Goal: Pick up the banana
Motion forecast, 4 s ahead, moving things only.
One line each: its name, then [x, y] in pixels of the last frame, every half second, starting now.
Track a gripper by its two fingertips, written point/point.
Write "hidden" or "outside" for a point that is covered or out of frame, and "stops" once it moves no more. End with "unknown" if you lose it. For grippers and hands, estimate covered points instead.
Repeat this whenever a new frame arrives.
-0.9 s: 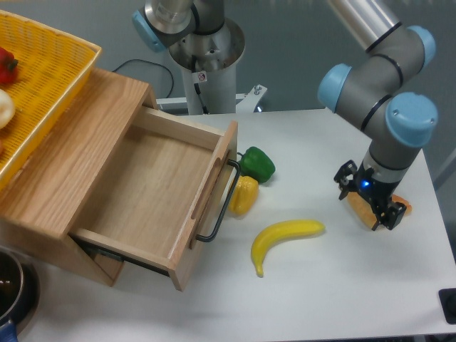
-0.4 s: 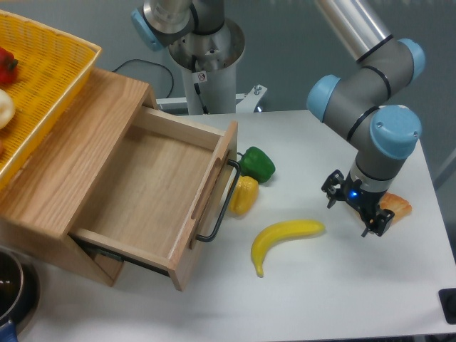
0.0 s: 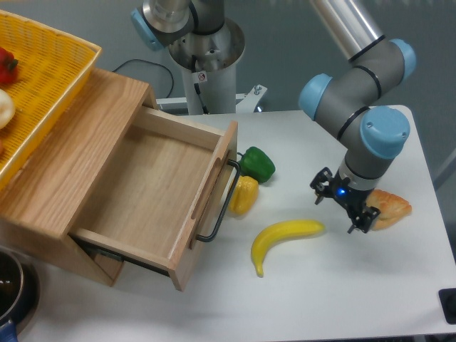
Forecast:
yellow banana: [279, 235] [279, 235] [279, 235] [277, 234] [276, 234] [276, 234] [284, 247] [306, 242] [329, 237]
gripper: [351, 230]/[320, 204] [332, 224]/[304, 197] [320, 226]/[293, 200] [316, 229]/[291, 202] [311, 233]/[287, 206] [308, 231]/[290, 211] [304, 227]/[295, 217] [318, 228]/[310, 219] [354, 213]/[346, 206]

